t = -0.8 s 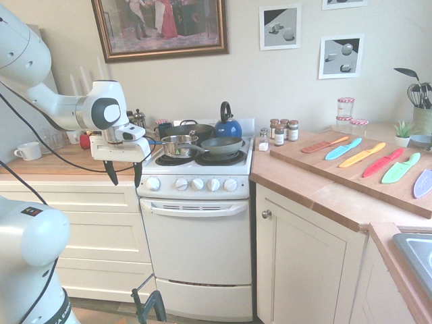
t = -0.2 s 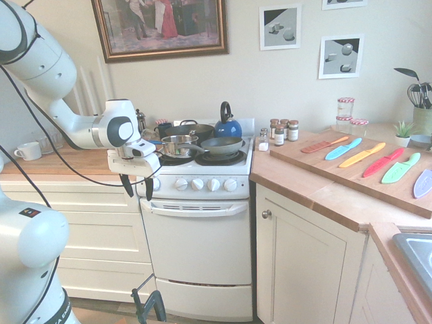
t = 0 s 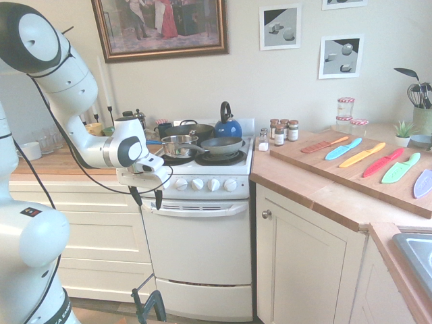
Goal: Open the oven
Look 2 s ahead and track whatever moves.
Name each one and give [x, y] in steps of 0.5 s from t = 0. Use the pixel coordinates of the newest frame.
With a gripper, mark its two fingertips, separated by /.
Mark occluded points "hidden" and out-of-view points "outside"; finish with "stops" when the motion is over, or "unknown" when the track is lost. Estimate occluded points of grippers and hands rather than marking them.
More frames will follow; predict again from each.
white oven door: [198, 242] [198, 242] [197, 243] [196, 244] [191, 259]
robot gripper: [140, 206]/[158, 209] [155, 207]/[173, 207] [164, 214]/[184, 214] [174, 221]/[194, 221] [188, 261]/[211, 262]

